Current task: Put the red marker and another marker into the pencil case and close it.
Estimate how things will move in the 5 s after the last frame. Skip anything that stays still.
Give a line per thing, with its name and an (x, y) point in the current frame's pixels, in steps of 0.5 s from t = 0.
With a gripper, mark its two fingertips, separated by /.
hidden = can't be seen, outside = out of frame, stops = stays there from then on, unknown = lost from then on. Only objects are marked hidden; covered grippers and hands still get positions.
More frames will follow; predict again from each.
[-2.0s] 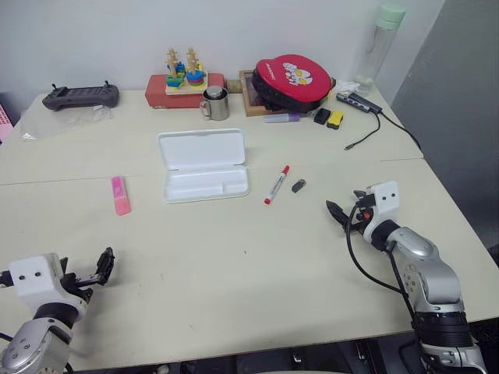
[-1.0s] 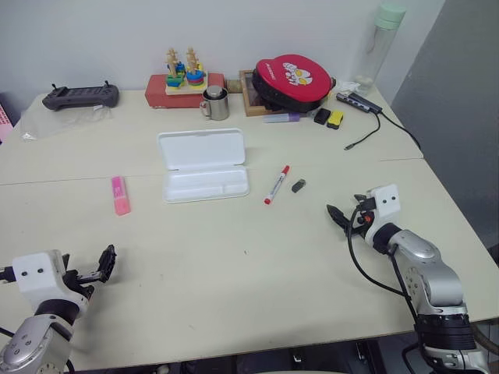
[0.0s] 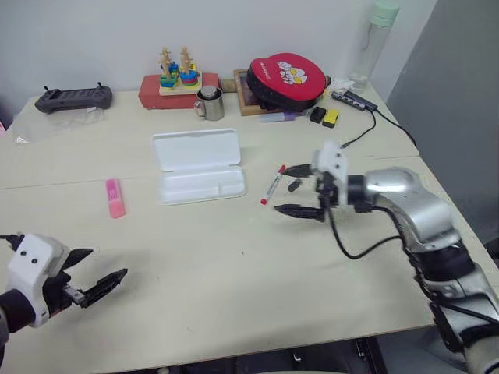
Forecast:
white plastic pencil case: (203, 166) (203, 166) (203, 166) (203, 167) (203, 171) (210, 178) (226, 188) (234, 205) (240, 221) (246, 233) (246, 233)
left gripper: (94, 250)/(127, 270) (95, 248)/(129, 267) (95, 248)/(130, 268) (99, 251)/(134, 269) (101, 251)/(136, 269) (103, 252)/(138, 269) (107, 252)/(141, 269) (107, 247)/(139, 266) (108, 237)/(137, 259) (118, 229)/(143, 253) (118, 228)/(143, 252)
right gripper: (281, 172)/(274, 207) (229, 190)/(229, 226) (227, 185)/(223, 216) (227, 187)/(224, 217) (227, 195)/(226, 217) (235, 205)/(235, 215) (254, 218)/(254, 226) (265, 238)/(265, 245) (271, 254)/(271, 261) (278, 266)/(279, 273) (272, 242)/(279, 280)

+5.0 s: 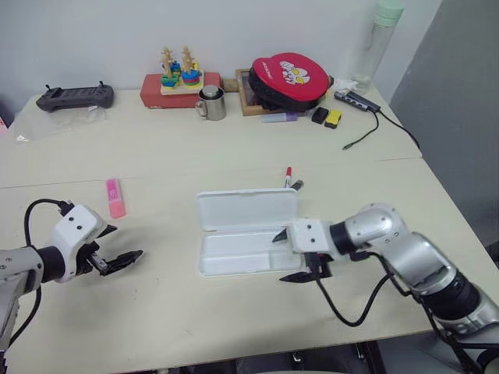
left gripper: (118, 228)/(143, 252) (129, 216)/(153, 244) (140, 200)/(163, 234) (151, 189)/(172, 227) (153, 194)/(175, 230) (156, 195)/(178, 231) (158, 194)/(181, 229) (160, 191)/(183, 227) stops
right gripper: (272, 242)/(279, 280) (278, 205)/(280, 243) (284, 171)/(279, 203) (286, 153)/(276, 178) (286, 160)/(278, 182) (285, 167)/(268, 186) (287, 170)/(271, 185) (282, 176)/(273, 183) (278, 175)/(270, 181) (270, 168)/(262, 174) (278, 171)/(257, 187)

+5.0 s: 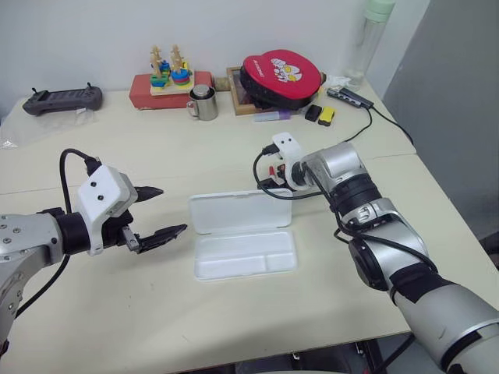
red and white marker: (275, 187) (276, 187) (275, 188) (267, 156) (270, 145) (270, 218) (256, 240) stops
left gripper: (164, 191)/(187, 226) (163, 189)/(187, 224) (164, 190)/(188, 224) (162, 197)/(186, 229) (157, 194)/(182, 225) (158, 193)/(181, 223) (157, 190)/(178, 219) (130, 191)/(158, 211) (103, 193)/(137, 203) (80, 194)/(118, 198) (72, 187)/(109, 189)
right gripper: (278, 171)/(257, 187) (278, 178)/(267, 184) (269, 180)/(261, 185) (260, 147)/(257, 153) (258, 133)/(255, 144) (257, 209)/(256, 220) (245, 232)/(245, 244) (251, 213)/(252, 238) (257, 194)/(259, 233) (256, 178)/(258, 222) (257, 176)/(259, 221)

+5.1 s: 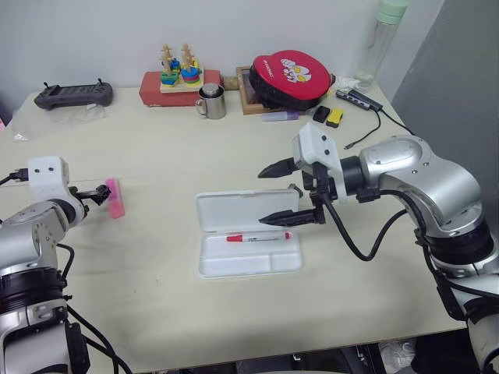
pink highlighter: (115, 198) (113, 199) (110, 200) (105, 198) (97, 191) (148, 176) (205, 234) (221, 254) (229, 258) (235, 265) (235, 265)
left gripper: (70, 185)/(108, 187) (82, 187)/(112, 188) (94, 192)/(116, 191) (97, 191)/(114, 190) (94, 184)/(109, 184) (155, 161)/(170, 173) (224, 220)/(230, 239) (238, 245)/(240, 263) (247, 246)/(249, 266) (248, 237)/(249, 269) (228, 209)/(235, 251)
right gripper: (257, 176)/(259, 221) (258, 177)/(259, 222) (258, 178)/(259, 223) (259, 179)/(261, 224) (263, 181)/(265, 226) (280, 194)/(286, 239) (283, 195)/(290, 240) (284, 194)/(290, 238) (284, 195)/(290, 239) (285, 194)/(291, 237) (290, 185)/(295, 224)

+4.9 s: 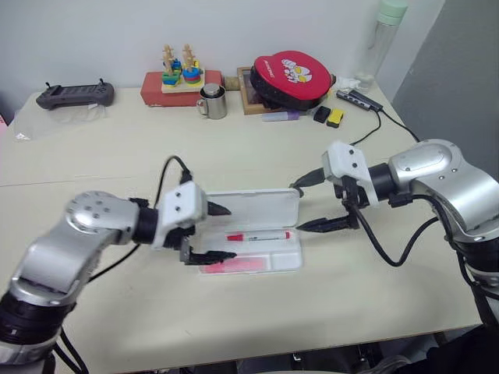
small black USB drive: (296, 190) (296, 190) (296, 190) (296, 190) (296, 189) (299, 185) (320, 161) (295, 239) (283, 251) (281, 263) (281, 263)
left gripper: (232, 213)/(237, 255) (215, 193)/(227, 234) (198, 173)/(217, 213) (190, 164)/(212, 202) (188, 163)/(210, 201) (184, 164)/(207, 201) (173, 201)/(192, 235) (189, 206)/(204, 242) (186, 199)/(202, 233) (186, 199)/(202, 233) (180, 197)/(198, 230)
right gripper: (289, 186)/(296, 228) (293, 178)/(291, 211) (298, 170)/(286, 194) (300, 174)/(289, 191) (298, 179)/(291, 190) (298, 182)/(295, 189) (318, 157)/(316, 165) (292, 234)/(292, 245) (280, 242)/(279, 255) (280, 234)/(280, 261) (294, 214)/(296, 247)

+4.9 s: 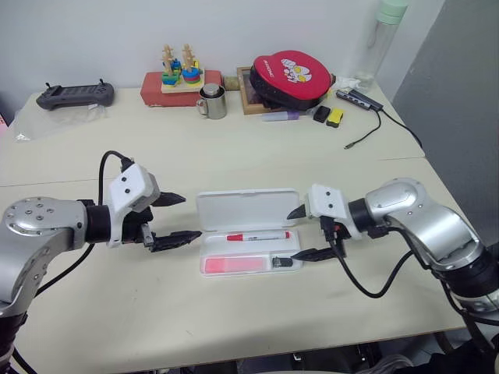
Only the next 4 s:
white plastic pencil case: (246, 233) (246, 233) (246, 233) (247, 244) (248, 252) stops
left gripper: (186, 199)/(202, 233) (160, 187)/(182, 218) (157, 188)/(178, 220) (156, 187)/(178, 220) (157, 189)/(179, 221) (157, 196)/(179, 226) (158, 206)/(180, 233) (131, 226)/(162, 235) (109, 243)/(148, 236)
right gripper: (287, 218)/(290, 257) (320, 198)/(322, 209) (294, 188)/(295, 193) (280, 213)/(281, 216) (268, 237)/(269, 240) (264, 243)/(265, 246) (261, 236)/(262, 239) (293, 212)/(293, 215) (319, 192)/(317, 196)

